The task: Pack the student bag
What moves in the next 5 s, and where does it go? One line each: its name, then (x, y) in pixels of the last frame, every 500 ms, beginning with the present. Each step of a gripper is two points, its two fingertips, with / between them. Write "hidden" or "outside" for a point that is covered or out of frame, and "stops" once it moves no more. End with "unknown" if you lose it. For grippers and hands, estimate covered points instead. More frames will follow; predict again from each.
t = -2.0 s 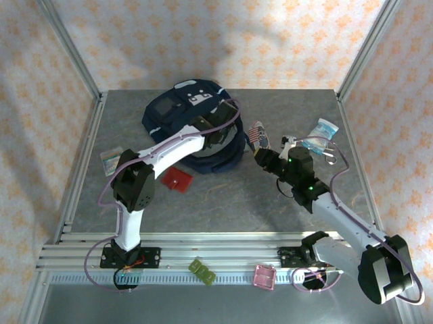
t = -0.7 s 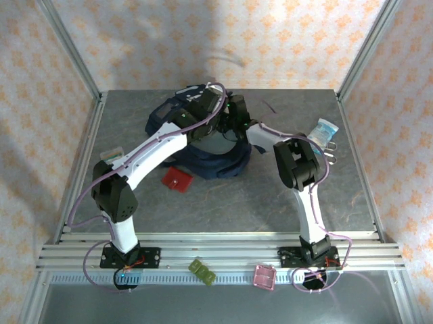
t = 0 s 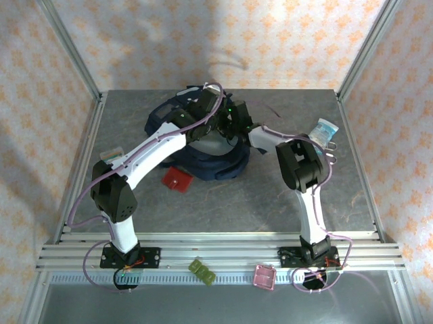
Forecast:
navy blue backpack: (198, 133) (196, 134) (185, 127) (185, 124) (185, 124) (185, 124) (185, 124) (185, 124) stops
left gripper: (217, 111)/(214, 114) (214, 99)/(213, 102) (220, 105)/(218, 108) (206, 119)/(206, 126) (175, 130)/(178, 141) (173, 133)/(176, 141) (172, 136)/(174, 142) (170, 131)/(172, 140) (167, 130)/(167, 138) stops
right gripper: (216, 128)/(217, 120) (219, 135)/(222, 126) (215, 155)/(216, 145) (207, 163)/(208, 154) (207, 164)/(207, 154) (208, 164)/(208, 155) (209, 165)/(209, 156) (200, 167)/(200, 159) (177, 159)/(177, 150) (181, 158)/(181, 148) (174, 160)/(175, 152)

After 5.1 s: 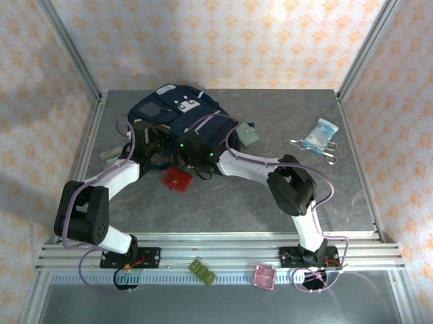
navy blue backpack: (185, 127) (185, 126) (187, 127) (190, 128) (193, 129) (191, 129) (189, 129) (192, 129) (209, 128) (218, 127) (214, 126)
pale green wallet: (247, 134) (248, 131) (250, 129) (254, 129) (258, 131) (257, 130) (257, 130) (258, 130) (266, 131) (271, 131) (271, 131)
left gripper: (168, 130)/(168, 137) (170, 130)/(170, 137) (174, 132)/(173, 139) (176, 129)/(173, 135) (170, 116)/(167, 123) (172, 128)/(170, 134) (175, 140)/(172, 146) (178, 148)/(176, 152) (184, 136)/(181, 142) (191, 134)/(189, 140) (201, 144)/(199, 150)
right gripper: (173, 161)/(174, 153) (178, 158)/(179, 152) (196, 158)/(196, 153) (209, 160)/(209, 154) (190, 167)/(188, 159) (198, 166)/(196, 158) (206, 164)/(205, 156) (214, 164)/(213, 155) (222, 166)/(221, 155) (222, 167)/(222, 156) (210, 167)/(209, 157)

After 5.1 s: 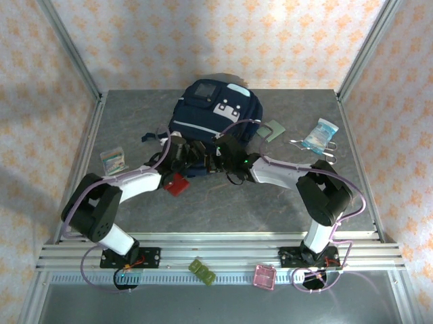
left gripper: (203, 146)/(201, 153) (198, 144)/(196, 150) (195, 144)/(193, 150) (195, 144)/(193, 149) (194, 144)/(192, 149) (192, 144)/(190, 149) (191, 139)/(189, 145) (187, 128)/(187, 135) (183, 118)/(185, 124) (194, 125)/(196, 134) (198, 140)/(200, 149)
right gripper: (207, 167)/(206, 157) (214, 165)/(213, 156) (229, 151)/(229, 144) (242, 134)/(242, 129) (247, 130)/(247, 125) (253, 125)/(253, 120) (252, 132)/(252, 126) (249, 147)/(249, 140) (246, 163)/(245, 154) (239, 152)/(242, 142) (225, 135)/(229, 126)

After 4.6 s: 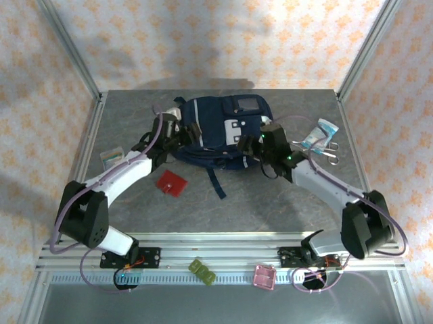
left gripper: (196, 127)/(199, 137) (199, 144)/(200, 152) (201, 147)/(202, 154) (203, 147)/(204, 154) (205, 146)/(206, 152) (203, 146)/(203, 151) (198, 146)/(198, 151) (199, 140)/(200, 146) (206, 141)/(206, 147) (203, 146)/(204, 152) (205, 148)/(205, 153)
right gripper: (238, 148)/(242, 138) (222, 132)/(225, 123) (217, 135)/(219, 127) (215, 137)/(217, 130) (216, 134)/(218, 128) stops

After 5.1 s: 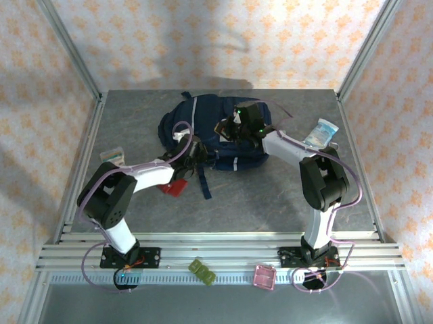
left gripper: (206, 148)/(206, 153) (201, 148)/(202, 153) (200, 146)/(201, 151) (200, 144)/(200, 149) (200, 142)/(200, 146) (188, 143)/(188, 147) (192, 149)/(192, 153) (199, 149)/(199, 155) (202, 151)/(202, 156) stops
right gripper: (215, 131)/(218, 124) (214, 129)/(217, 122) (214, 128)/(217, 122) (214, 128)/(217, 121) (214, 128)/(217, 121) (214, 127)/(216, 120) (218, 119)/(219, 111) (227, 149)/(220, 139) (223, 151)/(215, 139) (226, 153)/(217, 141) (221, 150)/(217, 144)

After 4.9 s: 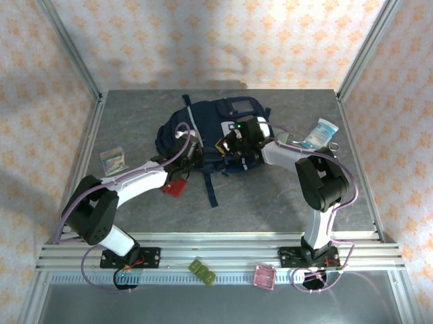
navy blue backpack: (214, 135) (212, 132) (211, 129) (212, 126) (213, 126) (212, 126) (209, 128) (202, 131) stops
left gripper: (202, 152)/(202, 157) (198, 152)/(198, 157) (200, 152)/(200, 157) (218, 151)/(218, 157) (214, 151)/(213, 157) (196, 149)/(196, 154) (198, 148)/(198, 153) (221, 153)/(220, 158) (212, 154)/(212, 159) (197, 154)/(197, 159) (189, 153)/(189, 158)
right gripper: (221, 151)/(216, 144) (221, 146)/(217, 140) (224, 140)/(220, 133) (232, 134)/(226, 126) (225, 145)/(219, 137) (223, 145)/(219, 139) (228, 139)/(223, 133) (237, 138)/(231, 127) (230, 142)/(226, 135) (232, 140)/(227, 130) (234, 138)/(227, 125)

